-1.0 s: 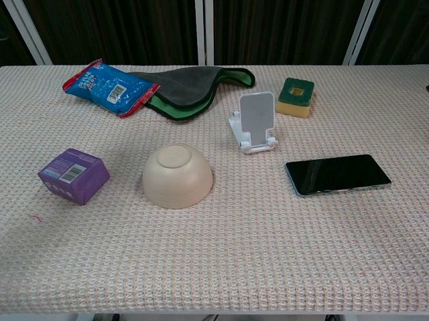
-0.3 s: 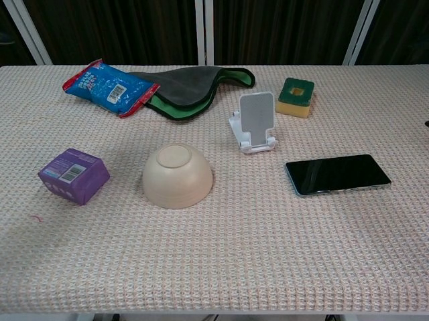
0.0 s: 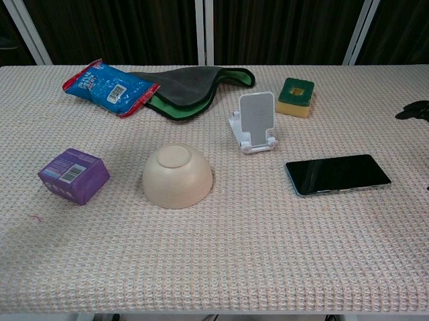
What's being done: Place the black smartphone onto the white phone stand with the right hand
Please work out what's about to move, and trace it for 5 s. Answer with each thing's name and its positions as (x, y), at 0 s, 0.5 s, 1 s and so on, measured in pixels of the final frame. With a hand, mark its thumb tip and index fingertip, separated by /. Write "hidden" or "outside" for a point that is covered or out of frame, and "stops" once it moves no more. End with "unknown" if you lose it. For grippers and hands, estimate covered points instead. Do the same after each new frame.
black smartphone: (337, 175) (337, 175) (337, 175) (337, 175) (337, 175) (336, 174) (333, 168) (333, 159) (347, 119) (346, 51) (304, 56)
right robot hand: (427, 189)/(395, 117) (398, 201)/(359, 140) (373, 191)/(334, 140) (373, 195)/(330, 145) (370, 192)/(335, 151) (369, 189)/(339, 155) (366, 182)/(337, 147) (366, 175)/(338, 138) (381, 135)/(353, 96) (386, 49)/(346, 19) (339, 30)/(286, 25)

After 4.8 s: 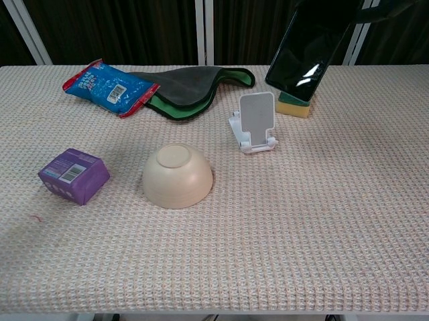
black smartphone: (311, 43) (292, 76) (277, 83) (267, 90) (265, 95) (261, 98) (258, 96) (252, 99) (254, 99) stops
right robot hand: (353, 17)/(298, 5) (318, 48)/(268, 54) (301, 54)/(252, 64) (289, 60)/(242, 73) (286, 65)/(240, 79) (282, 67)/(237, 81) (278, 66)/(233, 80) (273, 70)/(227, 85) (276, 69)/(223, 88) (282, 63)/(219, 85) (283, 47)/(218, 67)

